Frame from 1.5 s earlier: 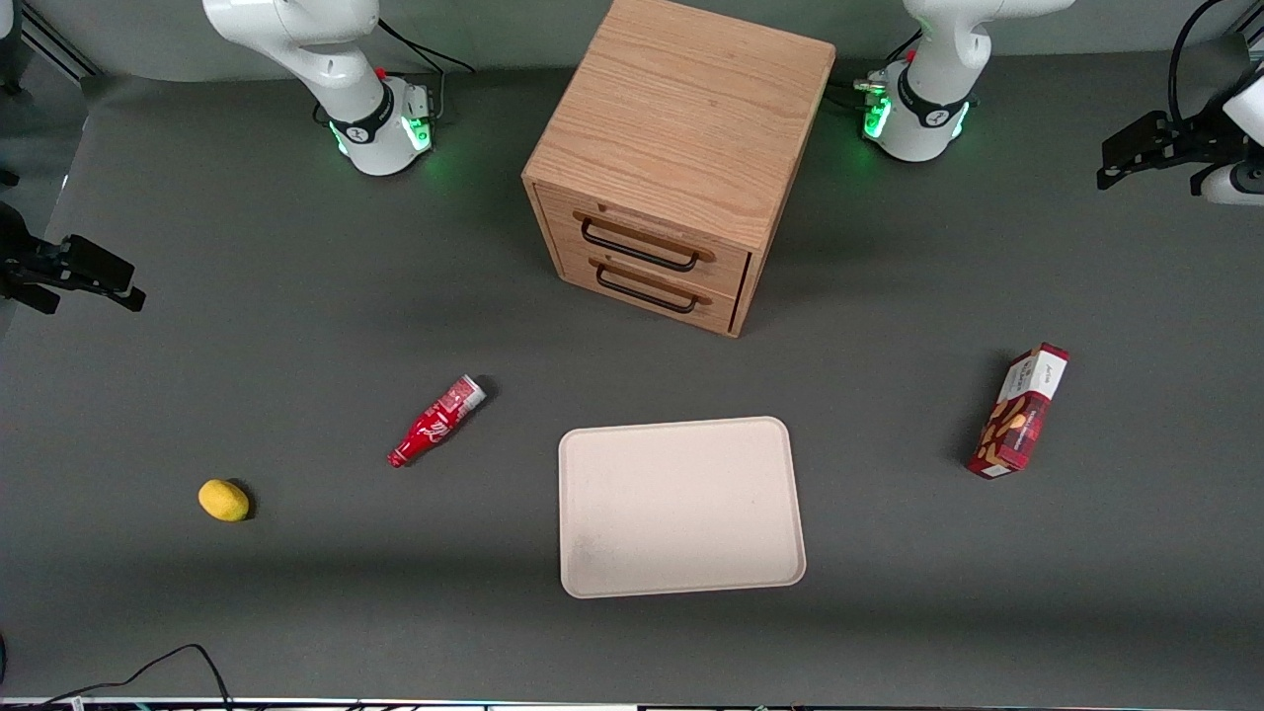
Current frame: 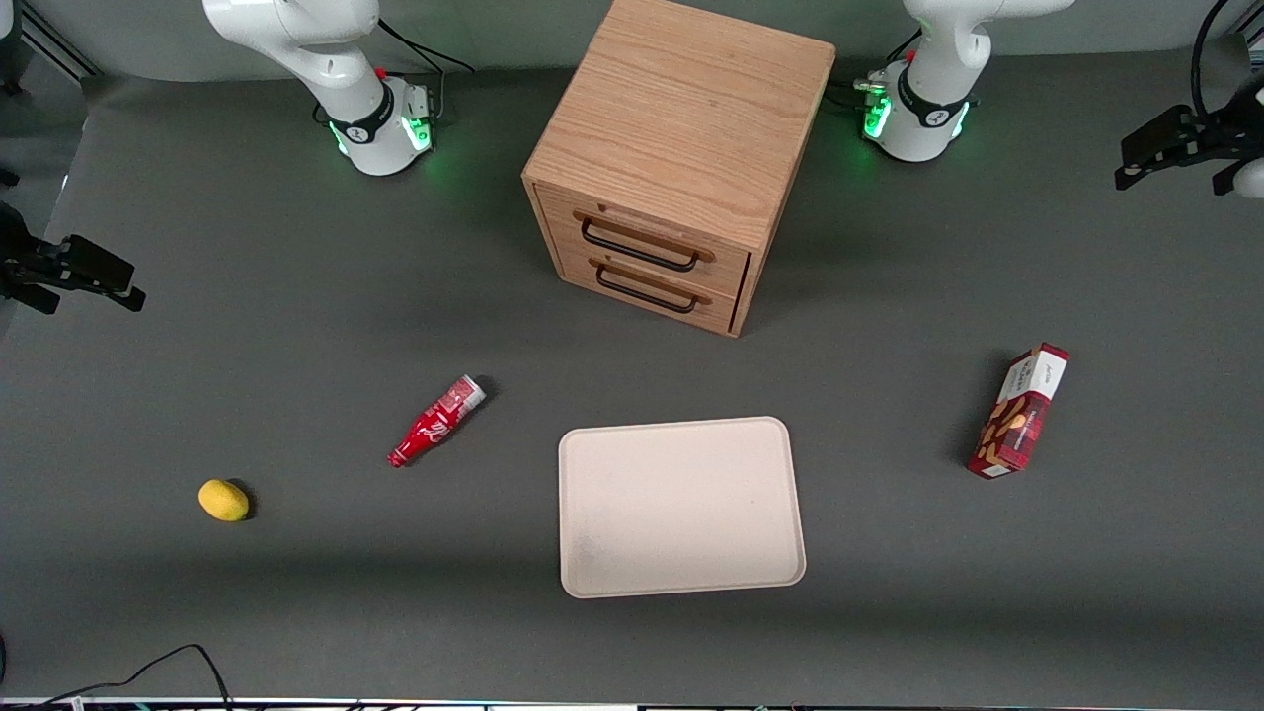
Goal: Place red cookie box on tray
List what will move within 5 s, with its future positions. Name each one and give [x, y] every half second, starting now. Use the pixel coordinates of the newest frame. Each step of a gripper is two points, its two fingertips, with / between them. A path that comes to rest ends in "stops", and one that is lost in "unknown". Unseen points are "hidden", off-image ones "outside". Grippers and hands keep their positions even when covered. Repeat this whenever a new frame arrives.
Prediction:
red cookie box: [1019, 411] [1019, 411] [1019, 411] [1019, 411] [1018, 413] [1017, 414] [1042, 407] [1092, 355] [1045, 320] [897, 365] [833, 419]
gripper: [1119, 184]/[1210, 189] [1148, 252]/[1237, 270] [1090, 359]/[1153, 388] [1036, 388]/[1092, 412] [1001, 398]/[1052, 419] [1009, 409]/[1023, 414] [1028, 409]/[1039, 414] [1098, 355]/[1111, 359] [1019, 296]/[1034, 298] [870, 346]/[886, 344] [796, 442]/[809, 439]

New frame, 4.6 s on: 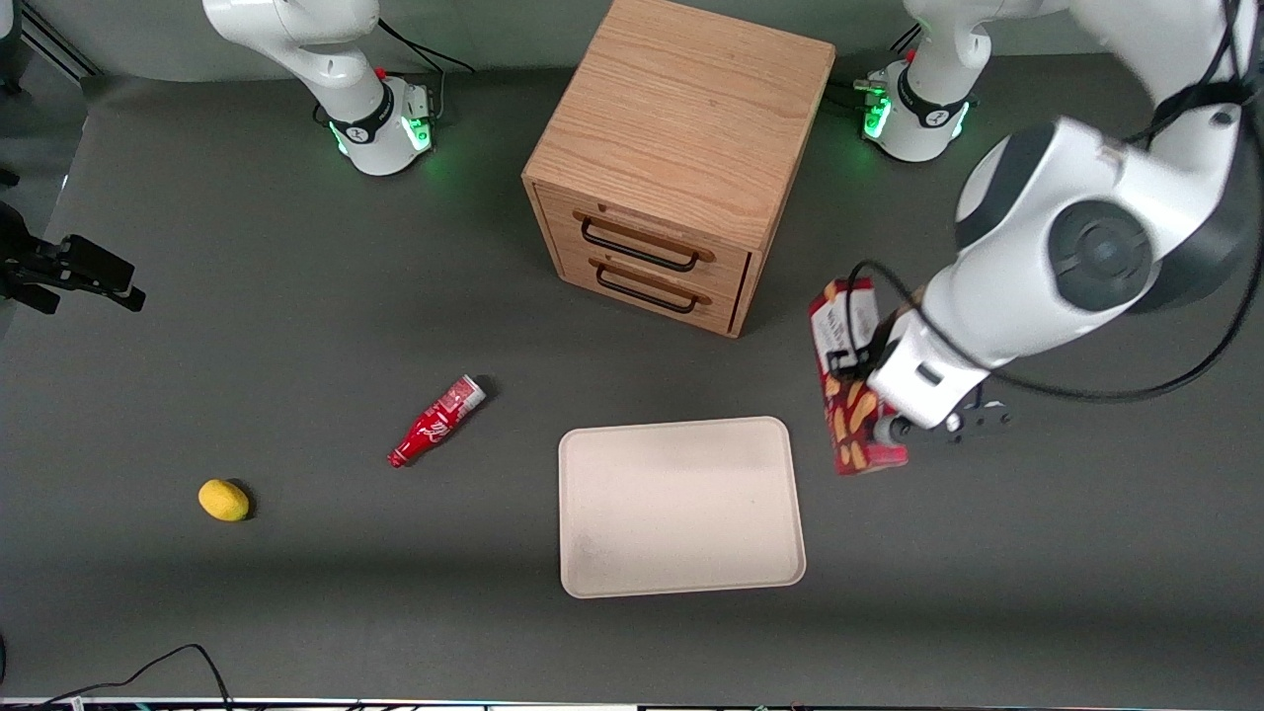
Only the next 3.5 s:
red cookie box: [857, 377] [825, 434] [792, 491] [785, 492] stops
gripper: [844, 378]/[859, 376] [790, 459]/[803, 456] [781, 490]/[793, 488] [775, 492]/[795, 489] [764, 489]/[821, 480] [829, 418]/[899, 400] [1047, 283]/[1135, 270] [1093, 217]/[1177, 213]

